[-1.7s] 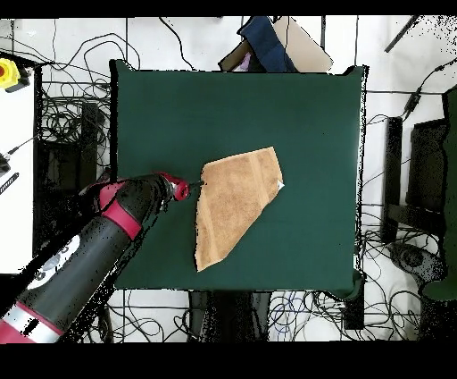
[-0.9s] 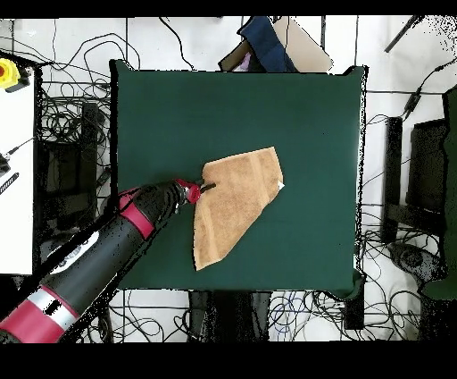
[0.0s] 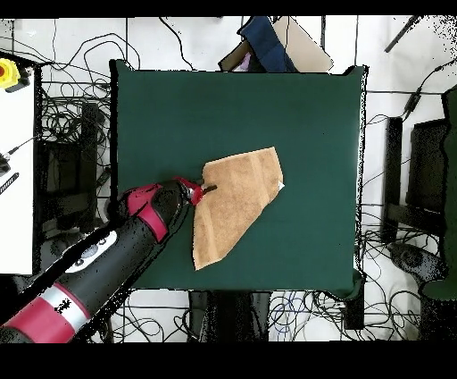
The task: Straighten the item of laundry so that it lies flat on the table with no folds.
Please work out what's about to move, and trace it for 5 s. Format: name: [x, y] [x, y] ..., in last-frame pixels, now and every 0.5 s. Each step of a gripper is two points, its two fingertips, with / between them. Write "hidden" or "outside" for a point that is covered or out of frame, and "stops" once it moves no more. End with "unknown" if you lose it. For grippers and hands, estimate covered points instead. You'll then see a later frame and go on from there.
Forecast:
tan towel: [233, 200] [233, 200] [232, 199] [230, 199] [233, 196] [233, 196] [232, 195] [230, 195] [219, 196] [206, 197] [199, 197]
gripper: [204, 182]/[213, 185] [202, 181]/[212, 186] [201, 179]/[209, 183] [197, 180]/[206, 185] [203, 171]/[213, 176] [202, 171]/[212, 175] [200, 171]/[210, 175] [198, 170]/[207, 175] [180, 176]/[189, 181] [160, 190]/[170, 195] [151, 192]/[160, 196]

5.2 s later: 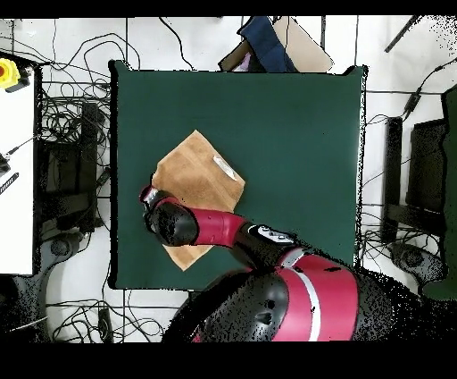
tan towel: [196, 197] [178, 198] [170, 202] [167, 205] [164, 205] [164, 205] [164, 205] [168, 202] [182, 194] [204, 189] [218, 192]
gripper: [146, 190]/[155, 195] [127, 197]/[137, 203] [117, 202]/[128, 208] [113, 211]/[123, 216] [113, 216]/[125, 222] [128, 216]/[139, 222] [147, 215]/[157, 221] [171, 206]/[181, 213] [183, 197]/[193, 203] [208, 193]/[218, 198] [243, 209]/[255, 214]

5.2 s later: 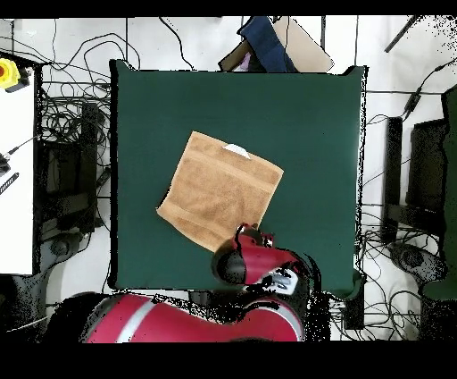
tan towel: [222, 195] [222, 195] [222, 195] [221, 195] [221, 195] [222, 196] [226, 199] [236, 213] [244, 227] stops
gripper: [258, 230]/[269, 235] [254, 248]/[265, 253] [225, 239]/[236, 243] [220, 236]/[231, 240] [223, 236]/[234, 240] [227, 235]/[238, 239] [239, 238]/[250, 242] [265, 258]/[276, 261] [264, 262]/[276, 265] [240, 233]/[252, 236] [221, 210]/[234, 214]

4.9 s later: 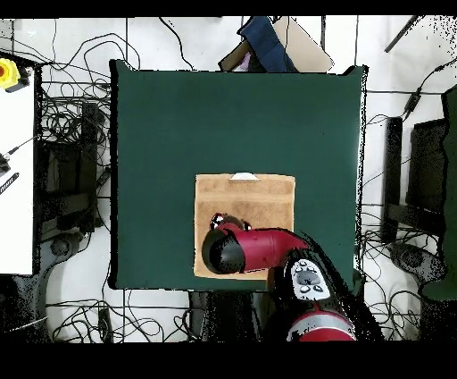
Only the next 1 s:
gripper: [226, 218]/[238, 221] [212, 196]/[225, 199] [199, 188]/[213, 193]

